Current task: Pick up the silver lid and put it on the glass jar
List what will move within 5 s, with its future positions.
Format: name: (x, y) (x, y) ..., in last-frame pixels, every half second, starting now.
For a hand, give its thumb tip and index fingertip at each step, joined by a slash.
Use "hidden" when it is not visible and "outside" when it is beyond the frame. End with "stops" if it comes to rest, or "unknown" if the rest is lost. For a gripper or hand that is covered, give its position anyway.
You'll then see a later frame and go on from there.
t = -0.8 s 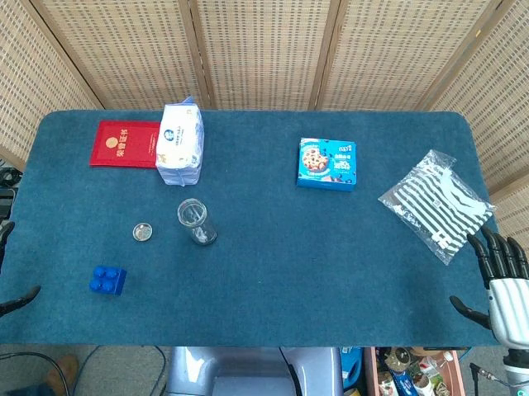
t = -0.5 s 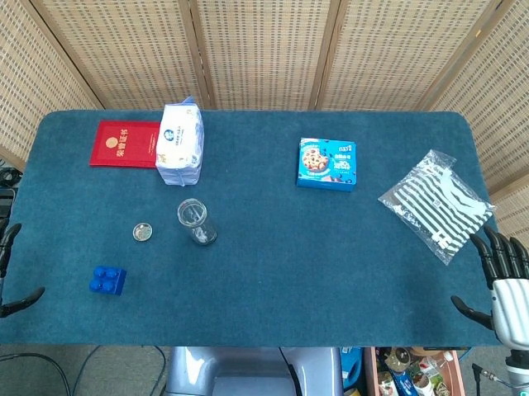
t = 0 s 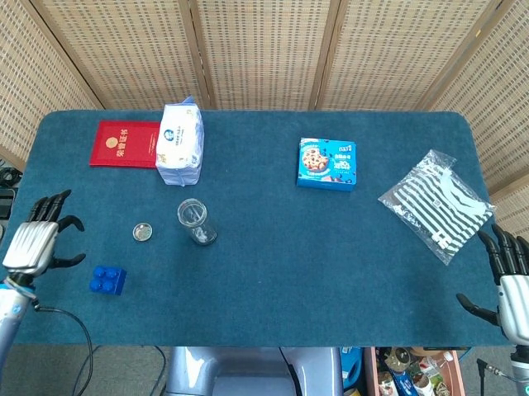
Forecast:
silver lid: (142, 232) (142, 232) (142, 232) (142, 232) (142, 232) (139, 229) (136, 209) (160, 205) (185, 210) (192, 213) (193, 214)
left robot hand: (84, 255)/(83, 229) (119, 230)/(120, 220) (131, 229)/(132, 224) (136, 232)/(137, 229) (138, 232)/(139, 229) (136, 228)/(137, 224) (133, 207)/(134, 203) (157, 202)/(158, 197) (181, 207)/(182, 203) (188, 211)/(193, 185) (188, 213)/(198, 166)

